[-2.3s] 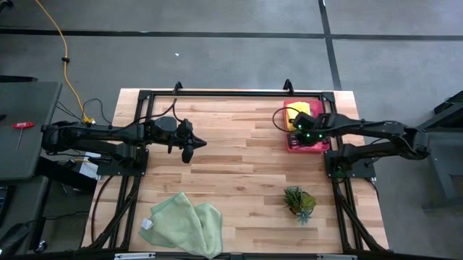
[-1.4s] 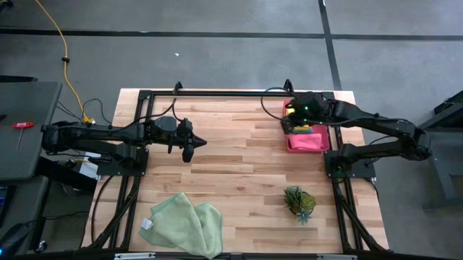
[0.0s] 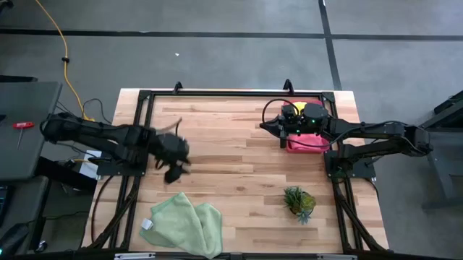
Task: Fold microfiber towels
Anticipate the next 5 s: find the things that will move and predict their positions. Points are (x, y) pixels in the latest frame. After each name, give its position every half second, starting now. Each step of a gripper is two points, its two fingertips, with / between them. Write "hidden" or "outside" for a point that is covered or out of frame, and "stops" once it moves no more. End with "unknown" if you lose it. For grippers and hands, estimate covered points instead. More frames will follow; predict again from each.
light green microfiber towel: (185, 226) (185, 226) (185, 226) (185, 226) (185, 226) (185, 226) (187, 226) (194, 220) (194, 186) (198, 162) (201, 155)
robot's left gripper: (191, 164)/(191, 173) (147, 208)/(150, 217) (134, 226)/(140, 235) (144, 221)/(148, 230) (137, 226)/(141, 235) (137, 232)/(140, 243) (142, 232)/(143, 233) (165, 191)/(165, 191) (188, 137)/(188, 137) (201, 121)/(201, 121) (203, 125)/(203, 125)
robot's right gripper: (260, 125)/(260, 125) (260, 127)/(260, 127) (261, 124)/(261, 124) (261, 125)/(261, 125) (263, 124)/(263, 124) (263, 124)/(263, 124) (263, 124)/(263, 124) (264, 122)/(264, 122) (264, 120)/(264, 120) (263, 121)/(264, 120) (246, 133)/(249, 129)

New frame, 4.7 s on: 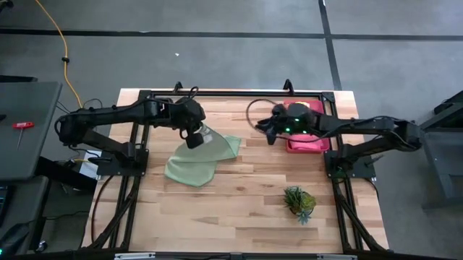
light green microfiber towel: (200, 157) (202, 154) (210, 144) (215, 141) (215, 143) (215, 143) (215, 143) (215, 142) (215, 139) (217, 132) (225, 106)
robot's left gripper: (202, 124)/(202, 124) (204, 123)/(204, 123) (207, 99)/(207, 99) (208, 107)/(208, 107) (213, 106)/(213, 106) (214, 106)/(214, 106) (216, 107)/(216, 107) (217, 108)/(217, 108) (217, 108)/(217, 108) (203, 89)/(203, 89) (192, 69)/(192, 69)
robot's right gripper: (256, 125)/(258, 123) (241, 134)/(244, 130) (247, 125)/(248, 120) (260, 133)/(261, 128) (251, 156)/(251, 150) (243, 160)/(242, 154) (240, 164)/(240, 158) (240, 162)/(240, 156) (243, 158)/(243, 158) (251, 126)/(251, 126) (258, 90)/(258, 90)

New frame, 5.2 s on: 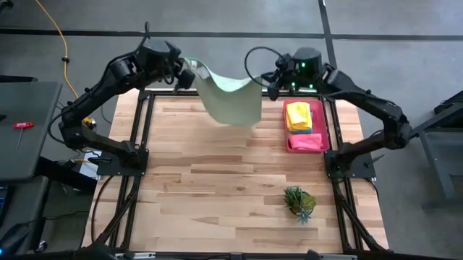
light green microfiber towel: (229, 95) (224, 89) (228, 90) (225, 94) (215, 105) (206, 116) (217, 138) stops
robot's left gripper: (184, 60)/(184, 60) (172, 59)/(172, 59) (172, 77)/(172, 77) (163, 57)/(163, 57) (174, 70)/(174, 70) (209, 123)/(209, 123) (220, 128)/(220, 128) (191, 110)/(191, 110) (189, 118)/(189, 118) (189, 118)/(189, 118) (193, 118)/(193, 118)
robot's right gripper: (262, 77)/(262, 77) (266, 70)/(266, 70) (274, 68)/(274, 68) (280, 56)/(280, 56) (276, 62)/(276, 62) (274, 72)/(274, 72) (275, 74)/(275, 74) (276, 90)/(276, 90) (261, 118)/(261, 116) (259, 158)/(258, 151) (233, 147)/(235, 140)

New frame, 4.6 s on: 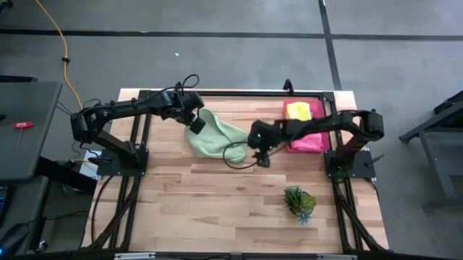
robot's left gripper: (189, 118)/(189, 118) (194, 117)/(194, 117) (194, 116)/(194, 116) (194, 116)/(194, 116) (194, 116)/(194, 116) (194, 116)/(194, 116) (194, 112)/(194, 112) (194, 98)/(194, 98) stops
robot's right gripper: (253, 158)/(253, 150) (232, 149)/(235, 142) (234, 142)/(237, 137) (229, 149)/(232, 144) (233, 144)/(237, 139) (240, 136)/(241, 134) (242, 128)/(242, 128) (240, 126)/(240, 125) (237, 144)/(238, 134) (239, 139)/(241, 134) (238, 138)/(238, 137)

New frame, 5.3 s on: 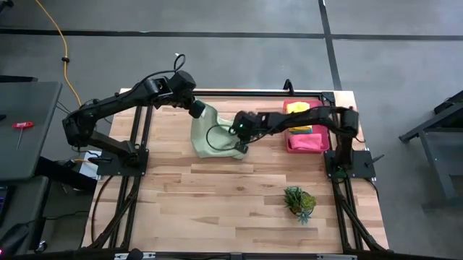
light green microfiber towel: (217, 135) (221, 107) (219, 77) (220, 82) (223, 92) (239, 98) (260, 103) (264, 103) (263, 105) (256, 111) (243, 120)
robot's left gripper: (193, 99)/(193, 99) (181, 69)/(181, 69) (165, 48)/(165, 48) (165, 63)/(165, 63) (169, 76)/(169, 76) (149, 67)/(149, 67) (161, 72)/(161, 72) (205, 103)/(207, 107) (240, 121)/(243, 129) (233, 125)/(236, 133) (206, 123)/(209, 130)
robot's right gripper: (238, 136)/(238, 136) (259, 92)/(259, 92) (267, 61)/(267, 61) (269, 71)/(269, 71) (270, 76)/(270, 76) (272, 71)/(272, 71) (275, 68)/(275, 68) (274, 70)/(274, 70) (269, 76)/(269, 76) (241, 94)/(241, 94) (233, 101)/(233, 101)

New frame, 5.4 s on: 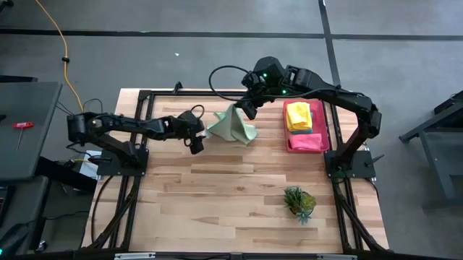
light green microfiber towel: (233, 127) (233, 128) (233, 128) (233, 130) (234, 133) (235, 135) (234, 135) (231, 140) stops
robot's left gripper: (203, 129)/(205, 137) (209, 127)/(211, 134) (207, 122)/(209, 127) (209, 122)/(210, 126) (212, 129)/(212, 133) (209, 137)/(209, 140) (205, 136)/(204, 139) (206, 139)/(205, 142) (200, 148)/(200, 152) (203, 156)/(202, 163) (203, 155)/(203, 163)
robot's right gripper: (235, 105)/(235, 105) (237, 107)/(237, 107) (237, 109)/(237, 109) (238, 113)/(238, 113) (246, 137)/(246, 137) (253, 146)/(253, 146) stops

